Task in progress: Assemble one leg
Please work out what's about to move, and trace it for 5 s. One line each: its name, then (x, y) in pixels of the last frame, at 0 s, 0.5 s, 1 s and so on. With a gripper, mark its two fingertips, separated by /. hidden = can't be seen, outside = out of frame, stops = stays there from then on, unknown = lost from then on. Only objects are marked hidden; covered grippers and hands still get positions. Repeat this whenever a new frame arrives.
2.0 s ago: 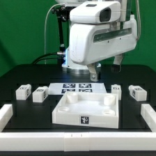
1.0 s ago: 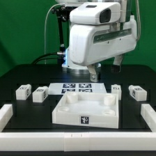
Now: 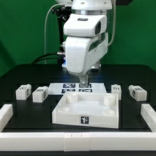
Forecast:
white square tabletop: (87, 109) (87, 109) (87, 109) (87, 109) (87, 109) (87, 109) (85, 110) (102, 113) (108, 114) (114, 117) (116, 119)
gripper: (85, 86)/(93, 77) (82, 92)/(89, 83) (83, 95)/(89, 85) (87, 101)/(90, 90) (88, 101)/(92, 91) (90, 97)/(90, 95) (90, 97)/(90, 95) (98, 100)/(98, 98) (102, 100)/(102, 99) (106, 104)/(106, 103) (110, 106)/(109, 105)

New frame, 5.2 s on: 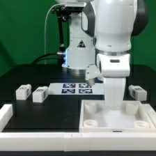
gripper: (110, 106)/(109, 105) (111, 110)/(110, 102) (114, 110)/(111, 98) (115, 95)/(114, 85) (111, 94)/(118, 86) (111, 92)/(130, 87) (131, 88)/(151, 85) (135, 86)/(154, 83) (131, 88)/(149, 85) (131, 88)/(150, 85) (130, 94)/(149, 91)

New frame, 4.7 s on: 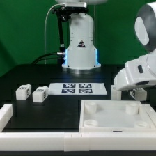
white table leg with tags: (138, 93) (138, 93) (138, 93) (137, 81) (138, 72) (139, 69) (138, 66) (139, 69) (137, 74) (134, 79) (137, 86)
gripper: (131, 90)/(150, 87) (129, 94)/(148, 91) (135, 93)/(143, 92) (134, 90)/(143, 89) (134, 68)/(143, 67) (137, 71)/(146, 70) (133, 64)/(143, 63) (134, 66)/(144, 64) (123, 78)/(134, 76) (121, 77)/(133, 76) (137, 82)/(149, 81)

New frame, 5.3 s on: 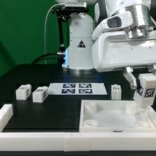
white table leg with tags: (145, 92) (141, 96) (147, 100) (147, 105) (146, 108) (147, 110) stops
gripper: (139, 88)/(150, 87) (133, 92)/(145, 91) (141, 96)/(153, 95) (141, 102)/(152, 100) (140, 105)/(152, 104) (139, 106)/(150, 104) (135, 106)/outside (133, 106)/outside (136, 96)/outside (142, 100)/outside (138, 101)/outside

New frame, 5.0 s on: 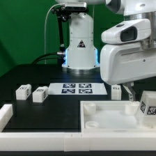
white table leg with tags: (148, 110) (148, 110) (148, 110) (147, 109) (145, 109) (145, 108) (148, 108) (149, 108) (149, 108) (149, 109) (147, 109)
gripper: (138, 101)/outside (132, 103)/outside (135, 105)/outside (141, 106)/(155, 103) (140, 105)/(154, 104) (138, 103)/(151, 104) (150, 102)/outside (143, 101)/outside (141, 105)/outside (134, 108)/outside (139, 107)/(155, 104)

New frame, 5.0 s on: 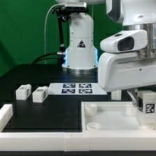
white table leg with tags: (147, 109) (147, 109) (147, 110) (147, 111) (148, 111) (148, 111) (147, 111) (146, 112) stops
gripper: (139, 107)/(155, 104) (141, 106)/(154, 105) (141, 106)/(154, 107) (142, 105)/(155, 109) (136, 105)/outside (137, 109)/outside (135, 110)/outside (143, 109)/(155, 107) (139, 107)/(154, 109) (143, 106)/(152, 109) (142, 105)/(155, 111)

